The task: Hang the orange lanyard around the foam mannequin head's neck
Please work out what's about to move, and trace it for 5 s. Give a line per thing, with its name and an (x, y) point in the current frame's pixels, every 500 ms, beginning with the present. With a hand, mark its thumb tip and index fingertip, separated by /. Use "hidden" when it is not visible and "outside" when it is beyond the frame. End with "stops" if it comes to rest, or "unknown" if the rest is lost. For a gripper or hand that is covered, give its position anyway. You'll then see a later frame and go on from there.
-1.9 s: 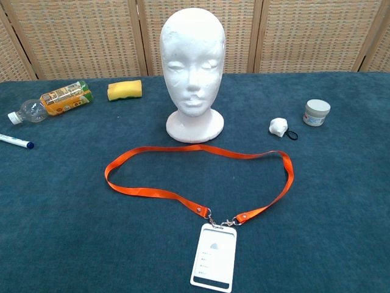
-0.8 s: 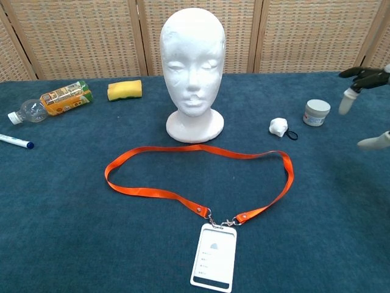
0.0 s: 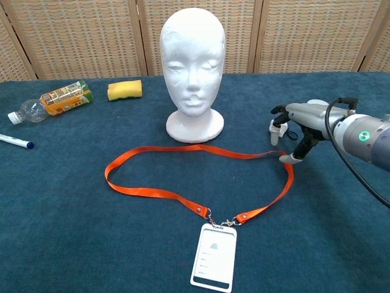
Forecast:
left robot hand: outside outside outside outside outside (78, 134)/(85, 110) (119, 152)/(125, 131) (145, 155)/(147, 142) (155, 153)/(157, 146) (159, 153)/(160, 148) (158, 150)/(159, 146)
right robot hand: (280, 159)/(274, 144) (275, 157)/(273, 148) (271, 154)/(271, 150) (270, 146)/(271, 143) (281, 139)/(281, 135) (279, 140)/(280, 136) (276, 136)/(276, 132) (278, 134)/(278, 129) (279, 131)/(279, 127) (279, 129)/(279, 125) (280, 132)/(280, 128)

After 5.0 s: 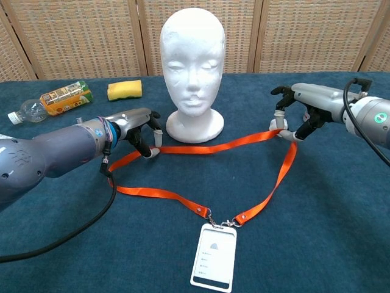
orange lanyard with white badge: (207, 209) (205, 204) (201, 190) (207, 126) (211, 85) (215, 87) (210, 75) (207, 72) (204, 80) (199, 113) (197, 126)
left robot hand: (158, 150)/(159, 146) (136, 140)/(137, 135) (122, 108)/(122, 103) (116, 35)/(116, 29) (129, 4)/(128, 0) (126, 1)/(125, 0) (128, 6)/(125, 2) (130, 14)/(128, 9) (130, 22)/(129, 13) (129, 29)/(130, 4) (119, 34)/(119, 0)
right robot hand: (280, 132)/(280, 128) (282, 131)/(281, 126) (272, 98)/(272, 93) (269, 29)/(268, 23) (268, 0)/(268, 0) outside outside outside (268, 1)/(266, 0) (274, 6)/(270, 0) (282, 6)/(278, 0)

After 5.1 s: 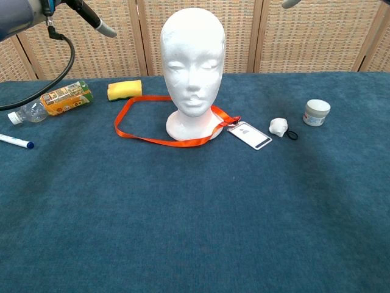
left robot hand: (115, 35)/(116, 0) (47, 52)/(40, 0) outside outside outside outside outside outside outside outside outside
right robot hand: (283, 5)/(280, 0) (343, 2)/(335, 0) (389, 67)/(369, 42) (386, 109)/(337, 110) (327, 112)/(291, 119) (287, 120)/(263, 134) (267, 118)/(250, 134) (264, 119)/(250, 135) (262, 120)/(250, 136) (266, 126)/(260, 144) (266, 134)/(262, 154)

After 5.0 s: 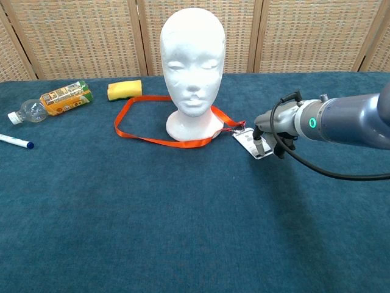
orange lanyard with white badge: (200, 131) (202, 134) (202, 134) (202, 134) (202, 134) (203, 134) (208, 139) (216, 150) (221, 157) (225, 165) (227, 168)
right robot hand: (266, 134)/(262, 154) (270, 143)/(266, 165) (277, 132)/(258, 140) (280, 125)/(255, 127) (274, 128)/(252, 131) (269, 135)/(250, 145) (273, 137)/(257, 152) (275, 147)/(263, 167) (278, 158)/(264, 179) (285, 169)/(270, 191) (293, 180)/(278, 203)

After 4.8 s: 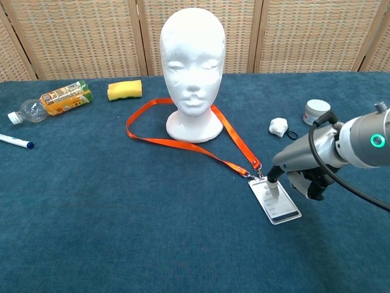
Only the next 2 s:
orange lanyard with white badge: (225, 165) (229, 172) (230, 177) (230, 181) (230, 181)
right robot hand: (291, 174)/(276, 197) (296, 189)/(280, 212) (297, 177)/(279, 200) (312, 162)/(288, 173) (364, 143)/(325, 102)

